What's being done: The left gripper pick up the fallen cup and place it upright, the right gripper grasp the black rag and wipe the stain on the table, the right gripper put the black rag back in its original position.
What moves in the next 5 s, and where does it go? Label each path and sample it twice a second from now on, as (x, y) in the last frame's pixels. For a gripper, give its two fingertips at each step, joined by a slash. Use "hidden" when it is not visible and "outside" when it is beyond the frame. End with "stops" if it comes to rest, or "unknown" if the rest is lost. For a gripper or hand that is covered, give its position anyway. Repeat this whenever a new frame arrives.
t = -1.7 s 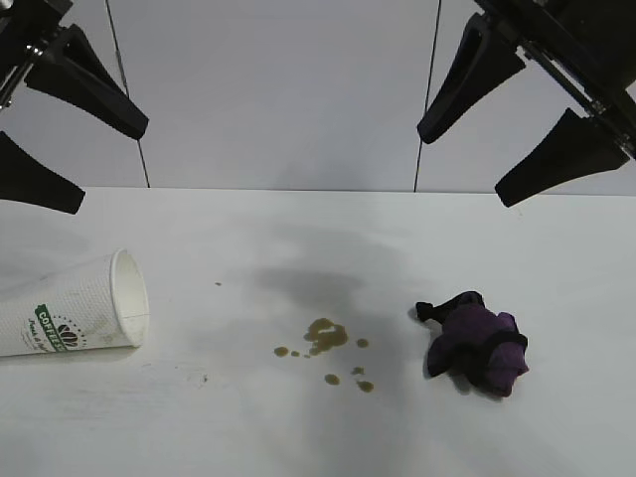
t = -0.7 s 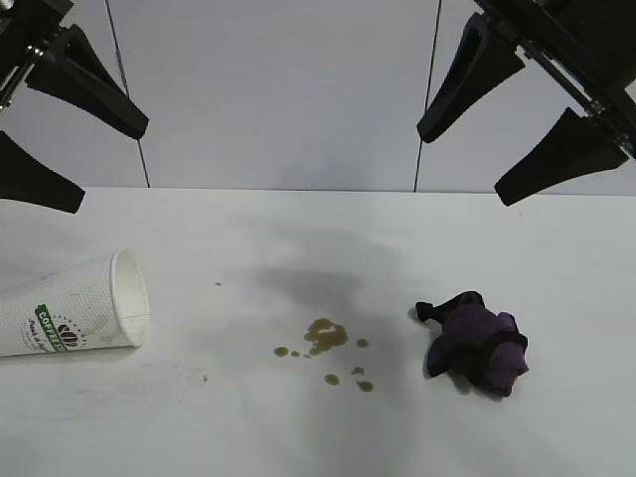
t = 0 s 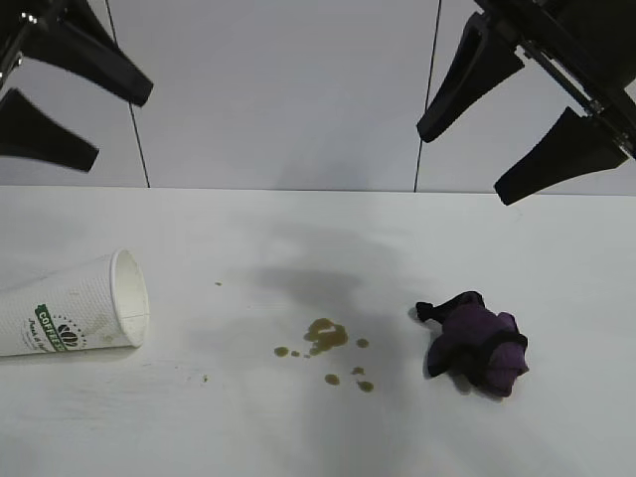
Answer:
white paper coffee cup: (70, 308) (70, 308) (70, 308) (69, 306) (70, 305) (82, 295) (109, 268) (133, 243) (105, 250) (100, 245) (99, 248)
robot's left gripper: (107, 173)/(140, 133) (133, 109)/(121, 141) (121, 228)/(104, 270) (114, 277)/(95, 318) (127, 282)/(107, 328) (137, 288)/(123, 328) (218, 170)/(222, 204) (111, 206)/(116, 232) (90, 215)/(91, 245) (83, 206)/(85, 239) (74, 215)/(70, 254)
robot's right gripper: (441, 154)/(490, 191) (441, 152)/(489, 188) (441, 151)/(489, 188) (441, 151)/(489, 188) (441, 151)/(489, 187) (441, 150)/(489, 187) (441, 149)/(489, 185) (441, 148)/(489, 184) (441, 141)/(488, 175) stops

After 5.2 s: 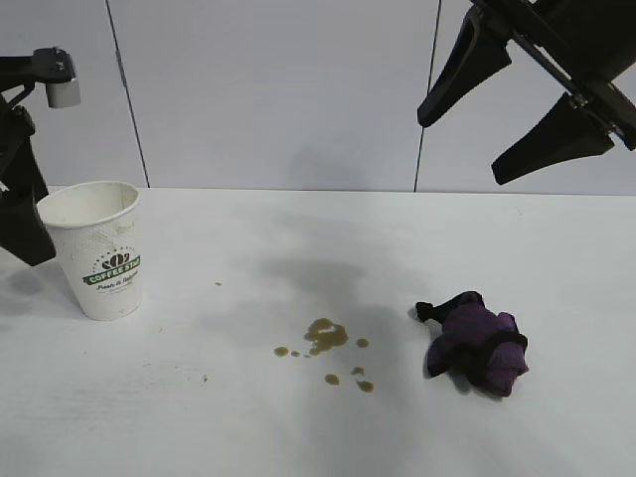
black and purple rag: (476, 344) (476, 344) (476, 344) (476, 344) (476, 344) (476, 344) (476, 344) (476, 342) (474, 331) (428, 262) (355, 305)
robot's left gripper: (48, 223)/(44, 264) outside outside stops
robot's right gripper: (441, 137)/(487, 171) (441, 137)/(487, 171) (441, 137)/(487, 170) (441, 138)/(487, 170) (441, 138)/(487, 170) (459, 170)/(507, 197) (491, 263)/(538, 272) (459, 316)/(503, 311) (474, 351)/(485, 350) (407, 248)/(416, 249) (266, 285)/(276, 283)

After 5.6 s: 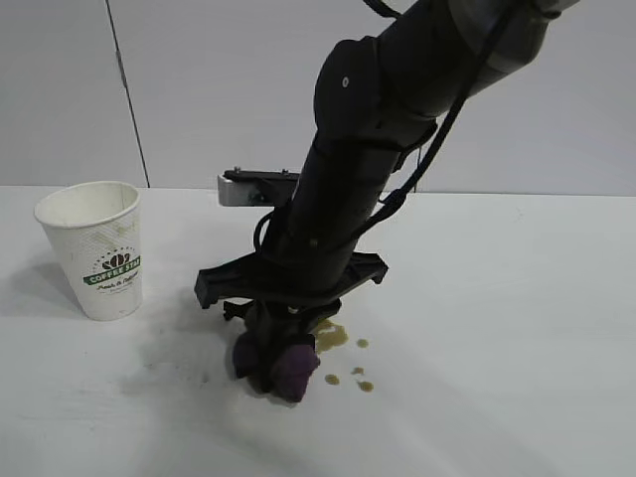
black and purple rag: (274, 353) (299, 362) (284, 356) (268, 350) (399, 326) (318, 353) (206, 368) (210, 372) (390, 310) (394, 308) (380, 315)
robot's right gripper: (266, 344)/(275, 343) (392, 352)/(400, 348) (364, 362)/(373, 359) (264, 350)/(273, 348) (404, 323)/(412, 320) (318, 360)/(326, 358) (193, 358)/(202, 356) (212, 375)/(221, 372) (380, 318)/(387, 315) (392, 319)/(400, 318) (359, 325)/(399, 324)

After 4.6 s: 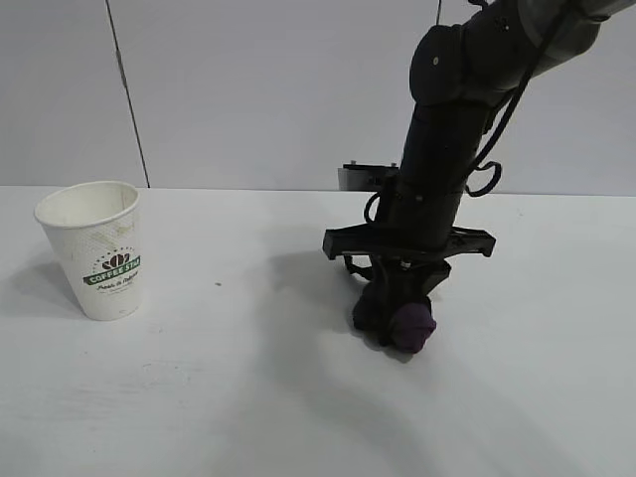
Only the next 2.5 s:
black and purple rag: (393, 308) (379, 316) stops
robot's right gripper: (389, 319)/(397, 318) (358, 321)/(400, 319) (479, 158)/(523, 146) outside stops

